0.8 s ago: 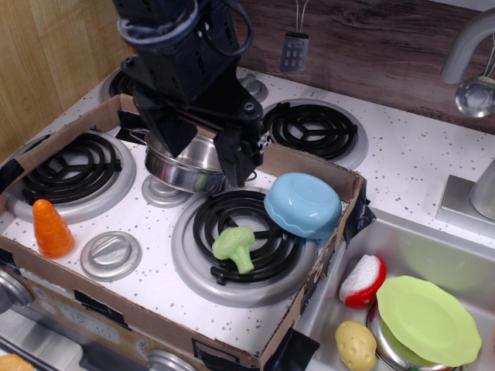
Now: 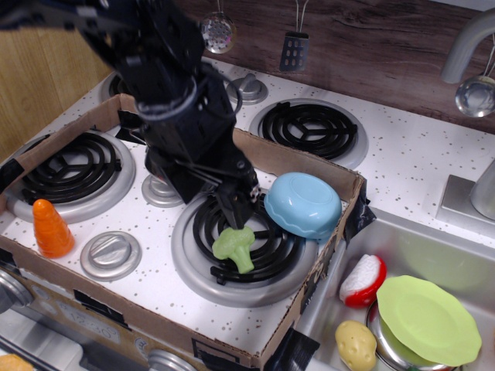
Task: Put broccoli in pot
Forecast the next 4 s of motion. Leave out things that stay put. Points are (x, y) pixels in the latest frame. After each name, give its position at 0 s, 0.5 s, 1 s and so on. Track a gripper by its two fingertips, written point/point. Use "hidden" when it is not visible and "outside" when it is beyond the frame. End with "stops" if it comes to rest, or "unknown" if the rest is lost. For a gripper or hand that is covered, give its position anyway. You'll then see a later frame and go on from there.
green toy broccoli: (235, 247) (235, 248) (240, 246) (249, 242) (235, 233) (222, 203) (224, 118) (243, 73) (217, 74)
black robot gripper: (187, 202)/(239, 228) (203, 234)/(253, 260) (221, 251)/(264, 275) (237, 248)/(270, 267) (222, 239)/(254, 257) (208, 208)/(240, 225) (209, 125)/(241, 141) (227, 84)/(258, 97) (204, 86)/(233, 97)

